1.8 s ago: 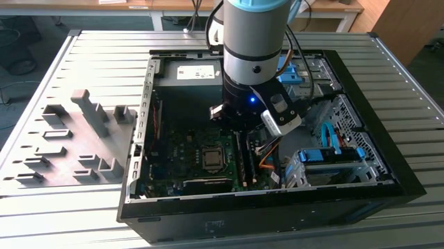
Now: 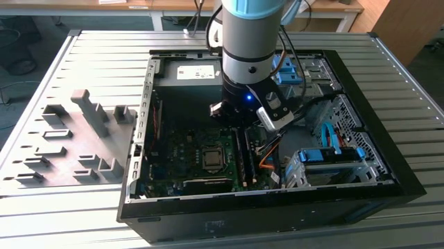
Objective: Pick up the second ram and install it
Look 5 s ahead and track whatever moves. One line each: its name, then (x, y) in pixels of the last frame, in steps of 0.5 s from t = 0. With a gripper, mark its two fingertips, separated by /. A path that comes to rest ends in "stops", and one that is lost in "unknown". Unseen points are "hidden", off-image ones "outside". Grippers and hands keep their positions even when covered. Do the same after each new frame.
gripper: (248, 132)/(248, 132) (247, 130)/(247, 130) (245, 129)/(245, 129) (245, 129)/(245, 129) (245, 130)/(245, 130) (245, 128)/(245, 128) (246, 130)/(245, 130) (247, 137)/(247, 137) (248, 145)/(248, 145) (249, 153)/(249, 153) (250, 161)/(250, 161)

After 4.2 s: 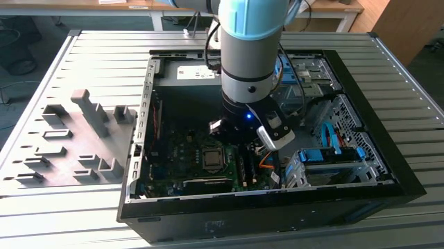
gripper: (249, 148)/(249, 148) (250, 157)/(250, 157) (250, 161)/(250, 161) (250, 162)/(250, 162) (250, 162)/(250, 162) (251, 159)/(251, 159) (250, 152)/(250, 152) (248, 144)/(248, 144) (249, 142)/(249, 142) (250, 137)/(250, 137) (251, 132)/(251, 132)

